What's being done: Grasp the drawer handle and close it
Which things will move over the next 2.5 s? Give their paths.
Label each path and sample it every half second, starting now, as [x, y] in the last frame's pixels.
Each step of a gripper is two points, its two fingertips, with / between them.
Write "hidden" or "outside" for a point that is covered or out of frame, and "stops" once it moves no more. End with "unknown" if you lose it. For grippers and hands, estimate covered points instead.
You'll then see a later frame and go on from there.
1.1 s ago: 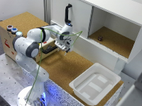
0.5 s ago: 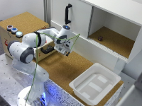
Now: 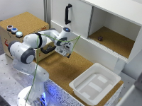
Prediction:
wooden drawer with black handle: [42, 46] [40, 44] [38, 43] [34, 40] [31, 37] [31, 37]
gripper: [64, 52]/[62, 51] [58, 49]/[58, 49] [52, 45]/[52, 45] [47, 43]/[47, 43] [43, 41]/[42, 41] [41, 40]/[41, 40]

